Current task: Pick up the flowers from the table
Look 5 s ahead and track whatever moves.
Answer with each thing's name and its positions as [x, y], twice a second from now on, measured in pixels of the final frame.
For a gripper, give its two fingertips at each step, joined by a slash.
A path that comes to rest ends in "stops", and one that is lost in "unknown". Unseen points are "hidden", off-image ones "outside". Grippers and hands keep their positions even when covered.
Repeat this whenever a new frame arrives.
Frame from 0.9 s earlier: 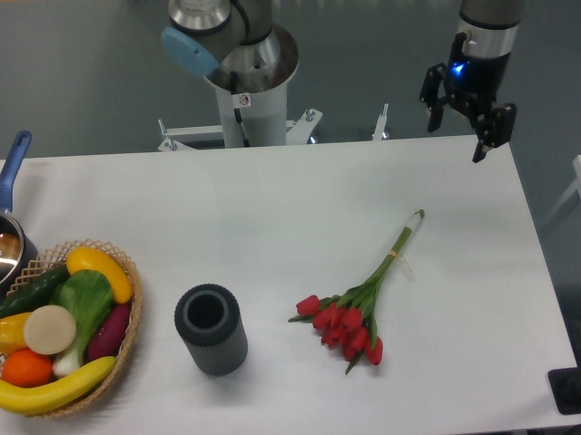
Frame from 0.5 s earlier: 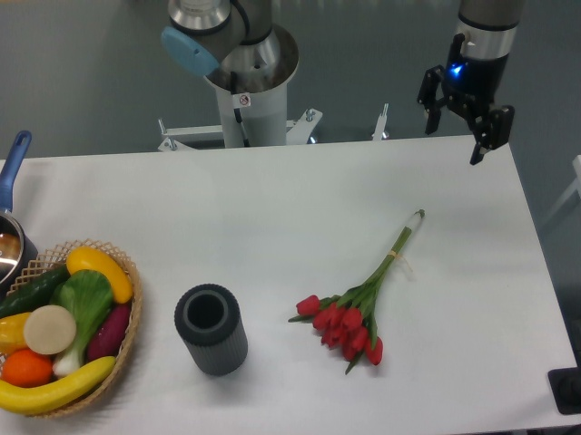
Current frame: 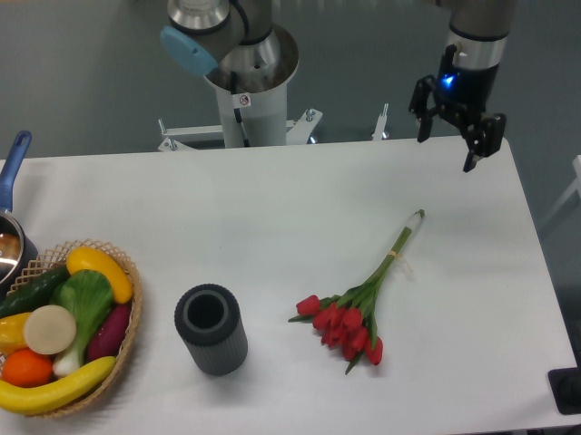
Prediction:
gripper: [467, 168]/[425, 141] [441, 196]/[396, 170] [420, 249]/[373, 227] [405, 275]/[361, 251] [395, 287]/[353, 261] [389, 295]/[349, 269] [386, 298]/[346, 272] [383, 297]/[344, 271] [374, 295]/[350, 279] [371, 292]/[356, 282] [375, 290]/[361, 282]

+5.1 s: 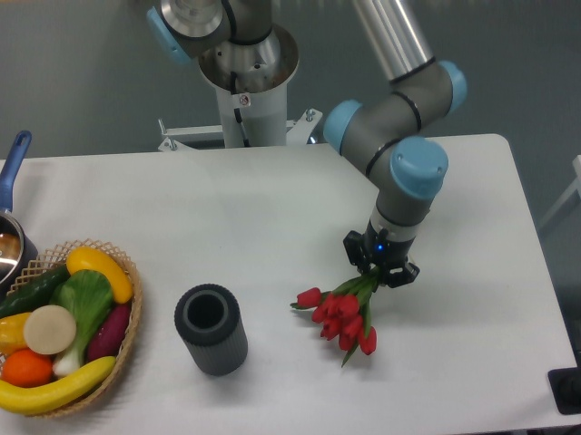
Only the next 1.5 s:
red tulip bouquet: [358, 293] [348, 283] [366, 256] [376, 240]
gripper: [376, 289]/[362, 281] [365, 283]/[349, 274] [387, 255]/[366, 246] [388, 246]/[367, 238]

